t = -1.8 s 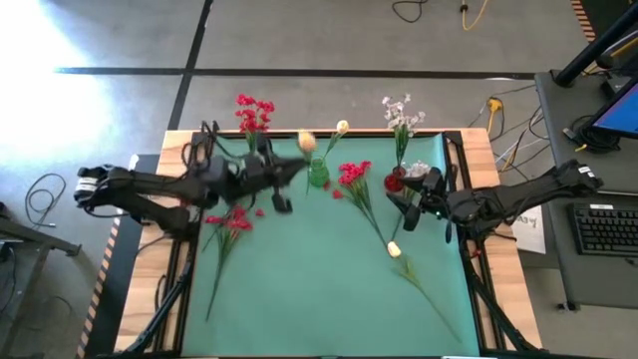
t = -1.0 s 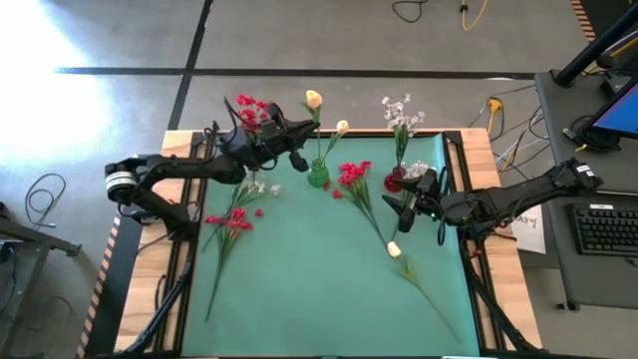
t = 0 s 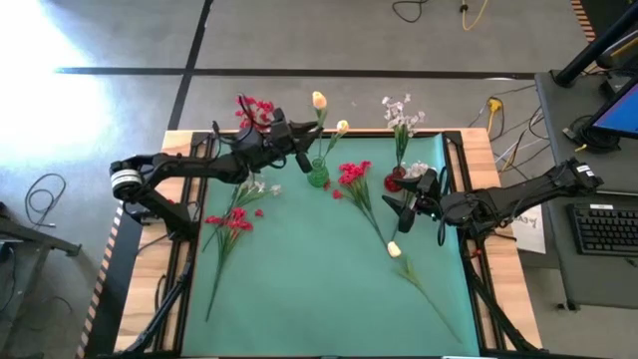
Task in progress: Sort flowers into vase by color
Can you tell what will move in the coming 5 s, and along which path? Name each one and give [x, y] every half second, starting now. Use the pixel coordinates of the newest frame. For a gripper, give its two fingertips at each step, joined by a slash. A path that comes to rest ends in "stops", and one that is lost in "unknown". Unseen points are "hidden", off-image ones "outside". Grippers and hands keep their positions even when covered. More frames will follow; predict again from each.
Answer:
cream tulip: [320, 119] [332, 143] stops
red flower sprig: [226, 242] [226, 242] [226, 242] [226, 242] [226, 242] [226, 242] [226, 242] [232, 244] [251, 256] [268, 247] [268, 216]
white flower sprig: [242, 192] [242, 192] [242, 192] [242, 192] [242, 192] [242, 192] [242, 192] [244, 193] [250, 197] [255, 215] [258, 223]
robot's left gripper: [320, 123]/[322, 128] [317, 130]/[324, 144] [304, 166]/[307, 183] [278, 222]/[280, 237] [232, 240]/[243, 250] [223, 245]/[235, 253] [220, 250]/[230, 256] [229, 255]/[231, 256] [244, 264]/[244, 264] [255, 258]/[255, 258] [263, 219]/[263, 219]
robot's right gripper: [383, 195]/[393, 181] [383, 195]/[393, 181] [374, 204]/[383, 190] [368, 212]/[378, 198] stops

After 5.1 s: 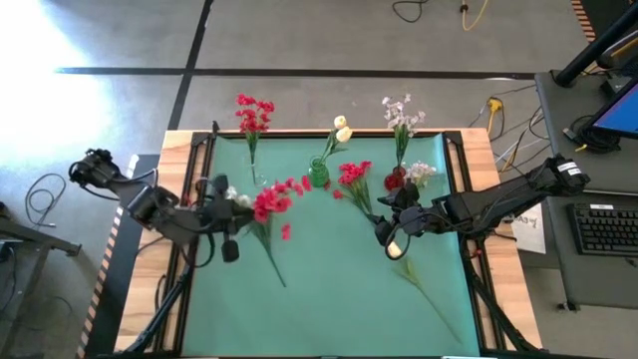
red flower sprig: [266, 206] [260, 168] [232, 123] [231, 119] [232, 119] [236, 132] [232, 136] stops
robot's left gripper: [264, 213]/[264, 213] [262, 173]/[262, 173] [239, 135]/[239, 135] [233, 127]/[233, 127] [236, 130]/[236, 130] [235, 135]/[242, 139] [225, 142]/[239, 151] [230, 168]/[240, 177] [235, 198]/[243, 207] [246, 219]/[252, 231] [251, 229]/[258, 241]
robot's right gripper: [367, 215]/[377, 201] [367, 214]/[377, 200] [367, 214]/[377, 200] [367, 213]/[376, 200] [366, 213]/[376, 200] [366, 214]/[377, 199] [366, 214]/[376, 200] [365, 219]/[375, 206] [367, 241]/[374, 229] [376, 269]/[384, 258] [397, 285]/[407, 272]

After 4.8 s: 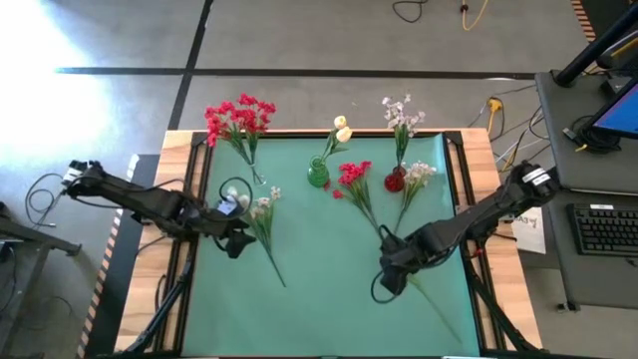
cream tulip: [416, 282] [416, 282] [416, 282] [416, 279] [399, 258] [358, 211] [333, 167] [334, 132] [333, 133] [330, 145] [330, 151]
robot's right gripper: [392, 280]/[402, 267] [404, 284]/[413, 272] [407, 281]/[412, 275] [411, 279]/[411, 279] [400, 263]/[401, 263] [346, 224]/[346, 224] [329, 158]/[329, 158] [333, 125]/[334, 125] [330, 127]/[331, 126] [324, 136]/[330, 130] [322, 146]/[333, 134]

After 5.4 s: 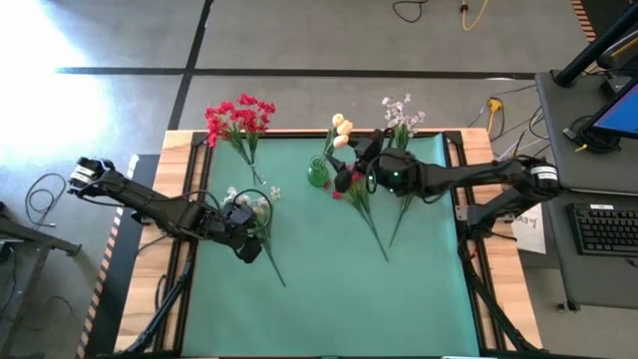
red flower sprig: [359, 196] [359, 196] [359, 196] [359, 196] [359, 196] [357, 198] [354, 201] [336, 207] [309, 215] [291, 220] [287, 219]
robot's left gripper: [257, 227]/[265, 240] [258, 227]/[266, 241] [268, 229]/[274, 243] [280, 228]/[284, 244] [280, 228]/[284, 244] [281, 230]/[286, 245] [287, 233]/[291, 248] [293, 232]/[296, 249] [301, 231]/[302, 249] [316, 230]/[316, 250] [317, 228]/[317, 242]
robot's right gripper: [327, 153]/[341, 138] [343, 169]/[356, 156] [356, 198]/[369, 185] [358, 221]/[371, 208] [361, 222]/[374, 210] [363, 222]/[367, 218] [369, 219]/[369, 219] [371, 232]/[371, 232] [350, 242]/[350, 242] [316, 243]/[316, 243] [313, 244]/[313, 244]

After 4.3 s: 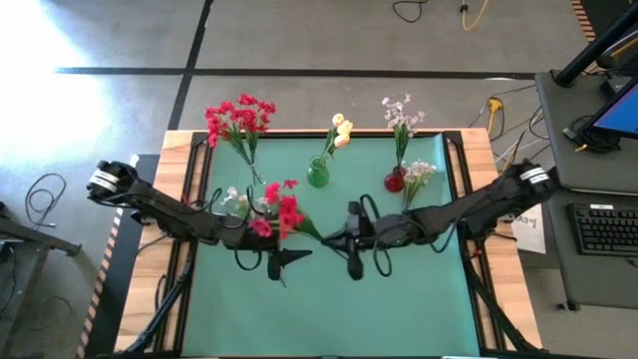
red flower sprig: [292, 220] [288, 220] [284, 219] [273, 212] [211, 155] [204, 137] [208, 132] [217, 129] [223, 128] [238, 144] [238, 154]
robot's left gripper: [313, 232]/[312, 252] [317, 226]/[317, 245] [317, 234]/[317, 235] [307, 224]/[307, 224] [244, 155]/[244, 155] [226, 138]/[226, 138] [230, 135]/[230, 135] [238, 133]/[238, 133] [238, 134]/[243, 137] [233, 140]/[246, 148] [228, 149]/[244, 160]
robot's right gripper: [323, 241]/[323, 241] [314, 244]/[314, 244] [312, 244]/[313, 241] [318, 241]/[320, 226] [320, 237]/[324, 220] stops

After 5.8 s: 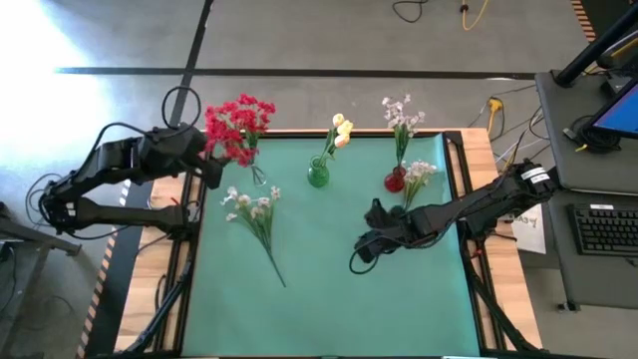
white flower sprig: [412, 191] [412, 191] [412, 191] [412, 191] [412, 191] [412, 192] [413, 193] [407, 214] [404, 229] stops
robot's left gripper: [216, 144]/[231, 158] [226, 178]/[235, 193] [210, 210]/[221, 225] [210, 227]/[219, 245] [226, 245]/[233, 267] [251, 243]/[260, 264] [257, 236]/[268, 256] [258, 233]/[269, 254] [259, 232]/[269, 253] [263, 228]/[273, 249] [265, 223]/[275, 244]
robot's right gripper: [360, 238]/[370, 228] [386, 231]/[399, 224] [382, 234]/[395, 227] [398, 220]/[412, 215] [395, 208]/[409, 205] [399, 209]/[411, 209] [402, 226]/[409, 224] [415, 244]/[415, 244] [426, 274]/[429, 272] [404, 252]/[417, 244] [398, 246]/[409, 238]

